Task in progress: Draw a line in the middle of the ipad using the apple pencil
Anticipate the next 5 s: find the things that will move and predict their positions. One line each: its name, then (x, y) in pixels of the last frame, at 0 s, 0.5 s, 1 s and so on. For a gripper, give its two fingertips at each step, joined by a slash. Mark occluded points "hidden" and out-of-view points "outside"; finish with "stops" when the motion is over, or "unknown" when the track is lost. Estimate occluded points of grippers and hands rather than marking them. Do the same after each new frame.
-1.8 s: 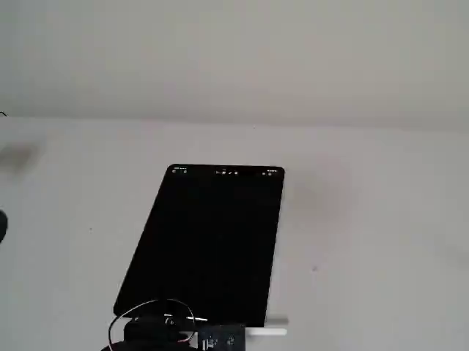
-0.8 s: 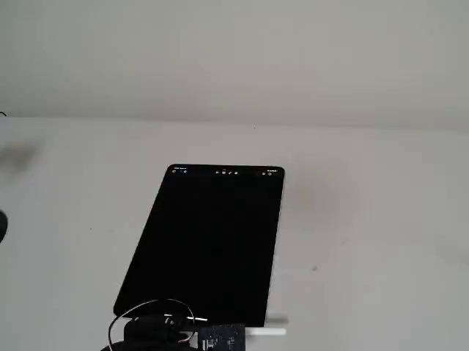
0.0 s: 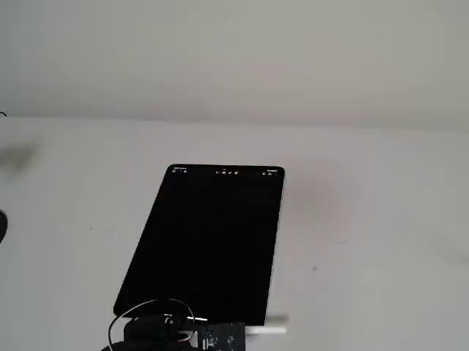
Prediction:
white Apple Pencil: (218, 331) (219, 256) (214, 214) (210, 177) (206, 169) (207, 168) (207, 169) (203, 172) (197, 181) (193, 194) (191, 208)
black robot gripper: (173, 325)/(173, 335) (185, 275)/(191, 282) (195, 237)/(203, 241) (204, 203)/(213, 203) (206, 195)/(215, 194) (208, 195)/(217, 193) (208, 195)/(217, 193) (204, 198)/(213, 196) (199, 205)/(208, 203) (196, 218)/(205, 216) (194, 232)/(204, 230)

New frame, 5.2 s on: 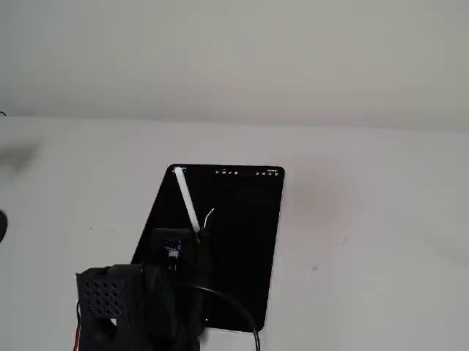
white Apple Pencil: (191, 213) (191, 213) (191, 213) (192, 209) (195, 186) (220, 186) (225, 237) (222, 278) (222, 302) (223, 308) (223, 310)
black robot gripper: (193, 236)/(203, 233) (193, 236)/(203, 233) (193, 237)/(203, 234) (194, 236)/(204, 233) (188, 216)/(198, 217) (188, 207)/(195, 213) (179, 239)/(181, 248) (174, 275)/(175, 285) (175, 298)/(176, 308) (176, 304)/(176, 314) (176, 306)/(177, 316)

